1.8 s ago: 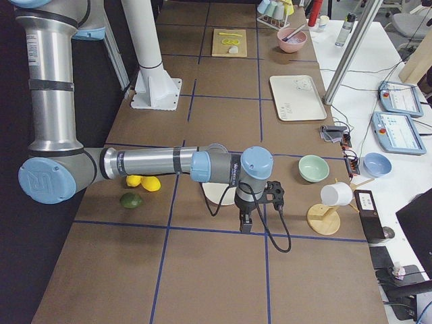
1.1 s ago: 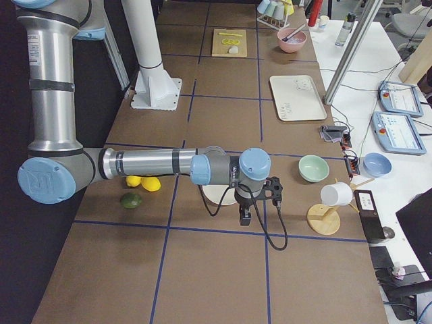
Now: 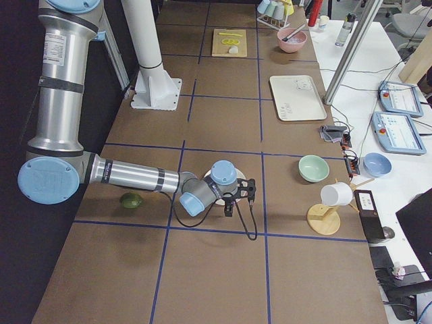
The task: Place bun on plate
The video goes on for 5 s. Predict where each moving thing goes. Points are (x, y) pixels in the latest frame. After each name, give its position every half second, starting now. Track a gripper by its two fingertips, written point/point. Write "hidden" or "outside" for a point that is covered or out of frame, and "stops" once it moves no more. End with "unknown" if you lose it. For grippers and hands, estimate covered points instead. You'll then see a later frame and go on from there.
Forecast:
round cream plate: (225, 186) (225, 183) (233, 168) (247, 146) (253, 125) (248, 104) (245, 93) stops
robot's left gripper: outside outside outside outside outside outside outside outside outside/(230, 1) outside/(236, 1) outside/(249, 0)
robot's right gripper: (232, 192)/(231, 212) (227, 197)/(225, 213) (227, 200)/(227, 203) (245, 174)/(245, 175) (256, 135)/(256, 136) (246, 111)/(246, 111) (239, 101)/(238, 102) (245, 99)/(242, 108) (268, 115)/(268, 129) (276, 166)/(282, 185) (258, 205)/(264, 227)

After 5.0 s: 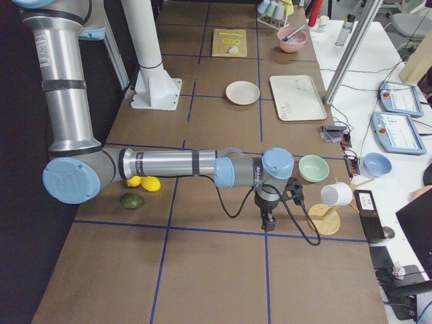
small white bun: (234, 50) (234, 50) (234, 50) (234, 50) (234, 50) (236, 50) (238, 50) (240, 69) (241, 87) (242, 91) (243, 95)
robot's left gripper: outside/(249, 0) (247, 19)/(243, 24) (237, 38)/(235, 44) (233, 43)/(232, 50) (231, 47)/(230, 53) (231, 50)/(231, 51) (235, 51)/(234, 52) (235, 67)/(235, 67) (239, 92)/(239, 93) (238, 95)/(241, 99) (238, 88)/(242, 97)
robot's right gripper: (258, 205)/(264, 227) (246, 206)/(250, 230) (245, 205)/(249, 228) (245, 205)/(249, 228) (244, 206)/(247, 229) stops

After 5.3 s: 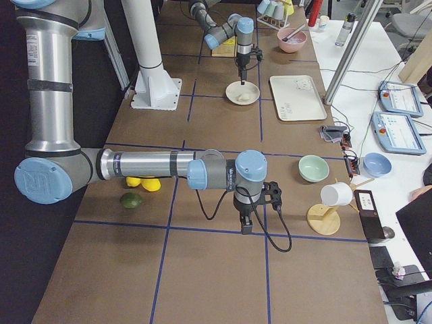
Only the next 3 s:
robot's left gripper: (240, 78)/(242, 85) (252, 43)/(250, 49) (256, 13)/(252, 18) outside/(245, 0) outside stops

